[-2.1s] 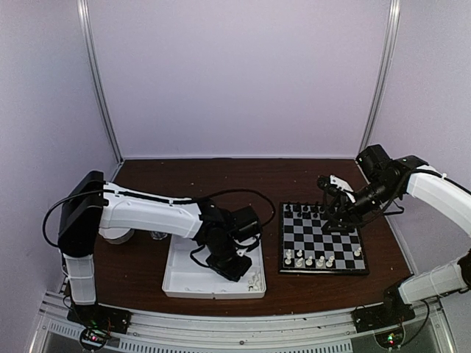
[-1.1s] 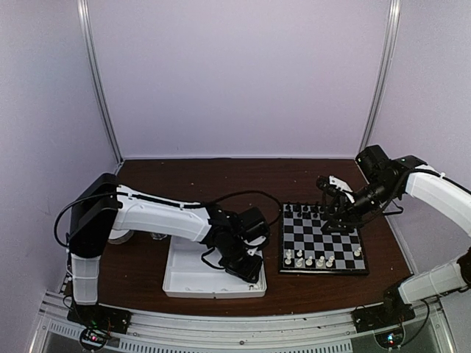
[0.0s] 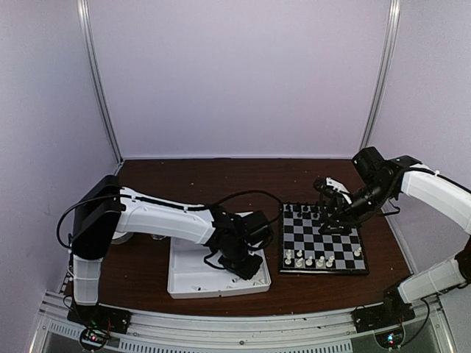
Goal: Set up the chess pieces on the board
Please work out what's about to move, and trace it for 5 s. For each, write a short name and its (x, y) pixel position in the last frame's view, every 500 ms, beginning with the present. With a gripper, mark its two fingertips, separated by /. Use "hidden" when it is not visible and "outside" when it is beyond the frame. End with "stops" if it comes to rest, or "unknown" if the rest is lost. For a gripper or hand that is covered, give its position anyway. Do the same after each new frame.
white pawn: hidden (247, 268) (247, 268) (247, 268) hidden hidden hidden hidden (246, 249) (250, 240) (250, 240)
robot's left gripper: (246, 274)/(252, 277) (242, 275)/(245, 276) (234, 269)/(238, 272) (234, 269)/(241, 275) (233, 274)/(240, 280) (242, 271)/(248, 275) (248, 269)/(250, 270) (238, 266)/(239, 267) (241, 254)/(242, 254) (246, 245)/(247, 246) (245, 247)/(246, 247)
robot's right gripper: (320, 233)/(320, 221) (319, 233)/(319, 222) (321, 230)/(320, 219) (320, 231)/(318, 220) (320, 233)/(319, 222) (321, 235)/(320, 223) (320, 235)/(319, 224) (310, 234)/(307, 224) (270, 232)/(268, 225) (255, 233)/(255, 230) (251, 235)/(251, 233)

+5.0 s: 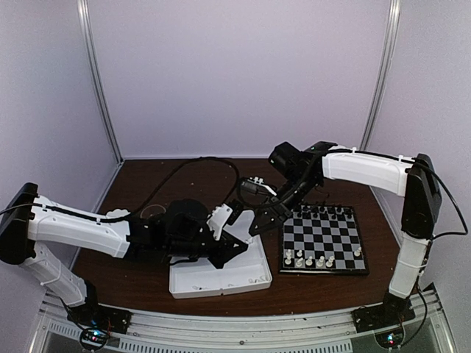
white pawn: (249, 240) (249, 240) (248, 239) (275, 238) (330, 237) (345, 249) (347, 252) hidden hidden (348, 255) (348, 255)
robot's right gripper: (251, 235)/(251, 232) (250, 235)/(250, 233) (249, 236)/(250, 235) (270, 223)/(270, 222) (333, 233)/(334, 231) (346, 248)/(346, 247) (347, 251)/(347, 250) (347, 255)/(348, 251) (349, 247)/(352, 239) (358, 245)/(362, 237) (358, 252)/(361, 245)

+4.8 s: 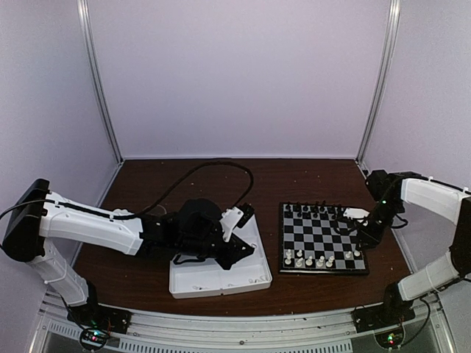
white bishop: (358, 252) (358, 252) (359, 251) (355, 250) (346, 256) (342, 261) stops
white pawn: (253, 246) (253, 246) (253, 246) (254, 246) (254, 247) (254, 247) (254, 248) (255, 247) (258, 243) (269, 242) (276, 244)
robot's left gripper: (251, 250)/(252, 251) (251, 250)/(252, 251) (251, 250)/(252, 251) (251, 251)/(252, 252) (251, 251)/(252, 252) (251, 252)/(252, 252) (251, 252)/(252, 253) (251, 252)/(252, 253) (255, 246)/(256, 247) (269, 245)/(269, 246) (273, 249)/(274, 249)
robot's right gripper: (358, 249)/(361, 241) (357, 252)/(360, 247) (358, 250)/(358, 248) (360, 243)/(361, 242) (345, 254)/(345, 252) (343, 258)/(343, 257) (342, 260)/(342, 258) (341, 262)/(343, 256) (332, 227)/(333, 215) (294, 237)/(289, 220) (281, 248)/(274, 231)

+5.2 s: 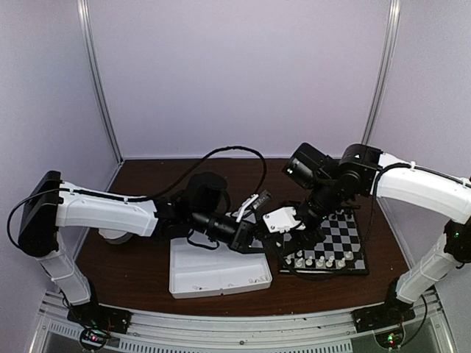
white pawn: (278, 245) hidden (280, 231) (282, 226) (280, 224) (281, 225) hidden (284, 220) (290, 216) (310, 217) (313, 239)
robot's left gripper: (275, 249)/(275, 249) (276, 248)/(277, 248) (259, 233)/(264, 235) (268, 218)/(274, 222) (272, 221)/(278, 226) (274, 219)/(280, 223) (279, 222)/(283, 224) (279, 222)/(282, 225) (283, 221)/(284, 221) (306, 219)/(307, 220) (309, 241)/(310, 242)
robot's right gripper: (282, 256)/(274, 240) (279, 250)/(277, 246) (285, 230)/(285, 227) (282, 231)/(282, 229) (281, 231)/(281, 228) (281, 232)/(281, 229) (282, 231)/(281, 228) (283, 228)/(283, 225) (289, 231)/(287, 222) (343, 213)/(343, 203) (348, 231)/(350, 221)

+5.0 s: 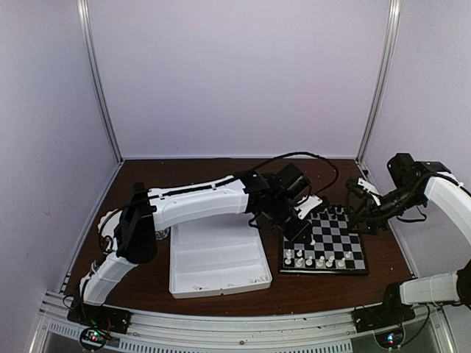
white pawn: (313, 241) (294, 237) (292, 238) (289, 238) (289, 238) (289, 239) (289, 239) (289, 239) (293, 238) (304, 241) (309, 250)
robot's left gripper: (308, 242)/(309, 243) (291, 237)/(292, 238) (287, 240)/(288, 240) (287, 239)/(293, 241) (283, 237)/(290, 240) (240, 204)/(249, 209) (219, 212)/(228, 217) stops
robot's right gripper: (348, 230)/(350, 221) (346, 230)/(349, 221) (346, 230)/(349, 221) (345, 230)/(349, 221) (343, 231)/(346, 222) (302, 228)/(304, 219) (289, 239)/(291, 229) (288, 237)/(289, 234) (291, 234)/(292, 231) (306, 241)/(306, 238) (310, 249)/(311, 247)

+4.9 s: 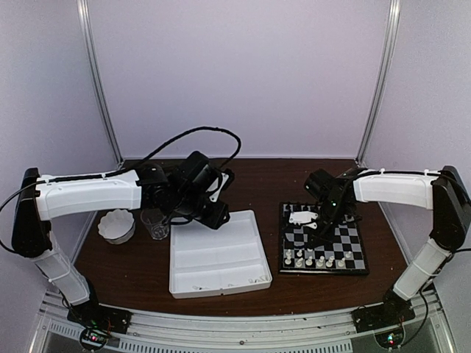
white plastic tray: (219, 254) (219, 254) (219, 254) (219, 254) (219, 254) (219, 254) (218, 257) (214, 260) (209, 262) (207, 265) (205, 265)
robot's left gripper: (219, 215)/(228, 219) (219, 214)/(228, 219) (219, 215)/(228, 219) (212, 240)/(221, 245) (212, 264)/(220, 271) (208, 260)/(215, 269) (217, 268)/(217, 269) (219, 269)/(219, 269) (220, 272)/(220, 272) (221, 269)/(221, 269) (222, 259)/(229, 261)
robot's right gripper: (309, 248)/(310, 245) (310, 250)/(311, 247) (310, 253)/(310, 249) (311, 239)/(312, 229) (289, 258)/(286, 246) (279, 283)/(273, 270) (296, 279)/(289, 265) (298, 279)/(292, 264) (296, 279)/(289, 265) (291, 275)/(286, 261) (285, 262)/(282, 249)

